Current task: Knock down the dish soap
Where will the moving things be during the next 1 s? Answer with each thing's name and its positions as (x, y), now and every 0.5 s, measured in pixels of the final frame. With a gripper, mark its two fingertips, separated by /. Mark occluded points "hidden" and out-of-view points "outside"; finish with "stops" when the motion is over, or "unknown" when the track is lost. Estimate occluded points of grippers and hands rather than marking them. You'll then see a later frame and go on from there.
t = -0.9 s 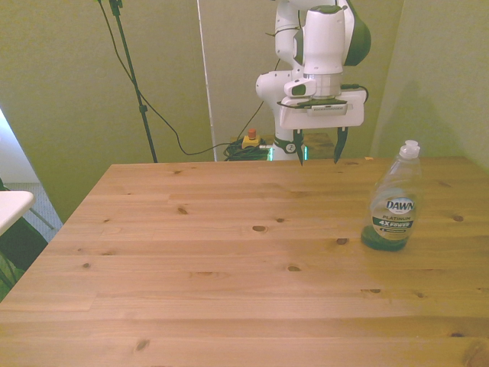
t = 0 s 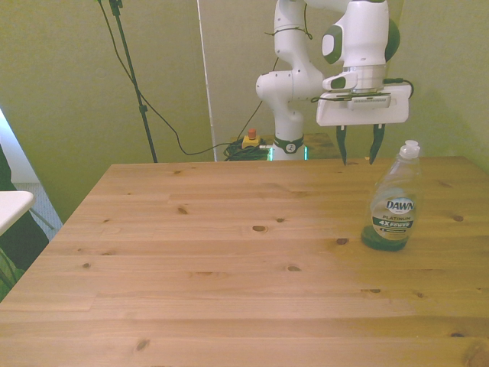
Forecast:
robot gripper: (345, 165)/(371, 164) (369, 171)/(381, 171) (381, 183)/(389, 183)

